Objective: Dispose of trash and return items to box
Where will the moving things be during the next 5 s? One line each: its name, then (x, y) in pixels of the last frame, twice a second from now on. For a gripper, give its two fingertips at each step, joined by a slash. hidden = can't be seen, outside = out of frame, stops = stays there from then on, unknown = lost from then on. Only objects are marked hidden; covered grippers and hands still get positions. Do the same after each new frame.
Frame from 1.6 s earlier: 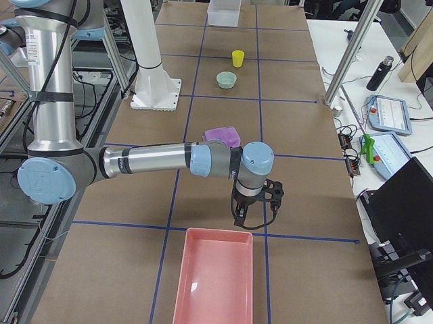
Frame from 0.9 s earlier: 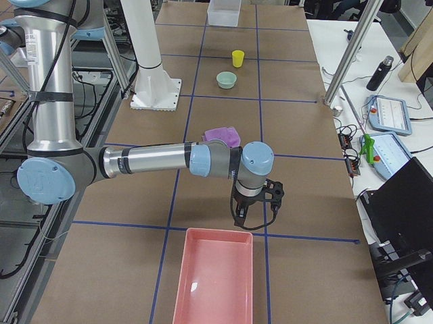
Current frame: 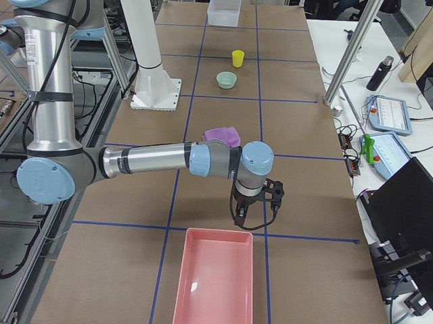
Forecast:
yellow cup: (237, 59) (237, 59) (237, 59) (237, 59) (238, 58) (238, 58) (238, 57) (244, 35) (249, 19) hidden hidden
robot's left gripper: outside outside/(250, 2) (255, 23)/(257, 28) (246, 42)/(248, 47) (239, 49)/(240, 54) (237, 53)/(239, 57) (237, 55)/(237, 55) (241, 35)/(242, 35) (249, 9)/(249, 9) outside outside
robot's right gripper: (243, 199)/(238, 222) (243, 198)/(239, 221) (245, 197)/(240, 220) (245, 197)/(241, 220) (246, 197)/(241, 220) (245, 197)/(241, 220) (245, 198)/(241, 221) (246, 196)/(242, 219) (248, 193)/(244, 216) stops

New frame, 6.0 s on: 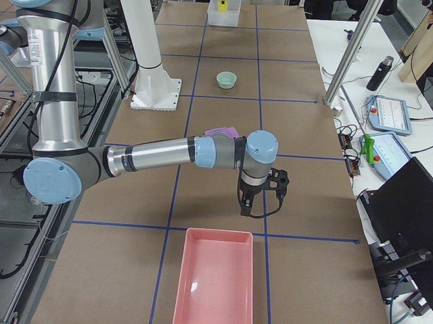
purple cloth: (222, 140) hidden hidden (222, 140) (222, 140) (222, 140) (222, 140) (224, 139) (230, 137) (238, 141) (248, 155)
robot's left gripper: (222, 7)/(222, 7) (224, 7)/(224, 9) (233, 2)/(232, 7) outside outside outside outside outside outside/(256, 4) (249, 18)/(252, 23) (240, 42)/(242, 48)
robot's right gripper: (247, 190)/(244, 213) (247, 190)/(244, 212) (248, 179)/(246, 201) (240, 155)/(241, 174) (235, 139)/(236, 157) (235, 130)/(232, 145) (228, 128)/(225, 141) (223, 130)/(221, 140) (226, 132)/(226, 133) (235, 122)/(235, 122) (251, 132)/(250, 132)

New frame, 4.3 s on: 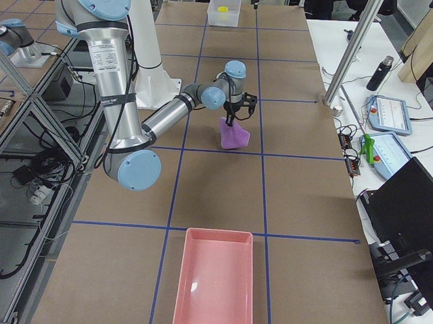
pale green bowl: hidden hidden hidden hidden (227, 80) (227, 82) (231, 78) (237, 73) (245, 64) (255, 52) (258, 30)
purple cloth: (233, 135) (244, 149) (254, 163) (255, 183) (252, 205) (248, 215) (238, 230) (228, 246) (222, 267) (219, 293) (218, 303)
robot's left gripper: (252, 8)/(254, 13) (244, 33)/(247, 38) (237, 52)/(239, 58) (230, 64)/(231, 71) (223, 73)/(224, 80) (225, 80)/(225, 82) (227, 74)/(228, 74) (231, 71)/(231, 72) (242, 62)/(242, 62) (250, 52)/(250, 52) (259, 26)/(259, 27)
robot's right gripper: (230, 126)/(230, 126) (245, 124)/(245, 124) (254, 145)/(254, 146) (253, 174)/(253, 175) (250, 191)/(250, 191) (244, 202)/(244, 203) (239, 208)/(239, 209) (229, 223)/(229, 224) (219, 275)/(219, 276) (224, 273)/(224, 291) (240, 226)/(239, 253)

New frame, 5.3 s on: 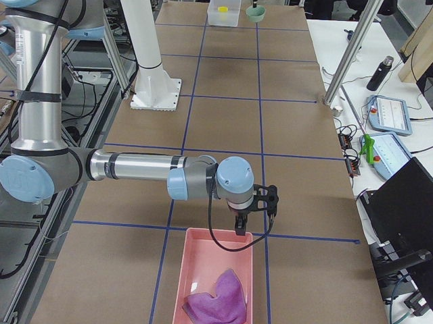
pale green bowl: (256, 14) hidden hidden hidden hidden hidden (227, 7) stops
robot's left gripper: (253, 10)/(253, 10) outside outside outside outside outside outside outside outside outside outside
robot's right gripper: (245, 203)/(243, 229) (247, 179)/(244, 202) (246, 179)/(243, 202) (247, 179)/(243, 202) (246, 179)/(243, 201) (246, 180)/(242, 202) (245, 181)/(242, 203) (244, 181)/(241, 204) (241, 185)/(238, 208) (239, 188)/(234, 211) (237, 190)/(232, 212)

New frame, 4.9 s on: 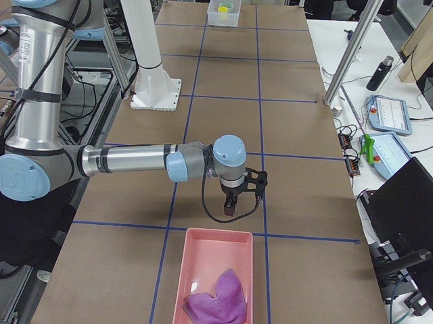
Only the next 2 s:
robot's right gripper: (237, 190)/(232, 212) (237, 190)/(232, 212) (237, 190)/(231, 213) (234, 196)/(228, 219) (234, 197)/(228, 220)

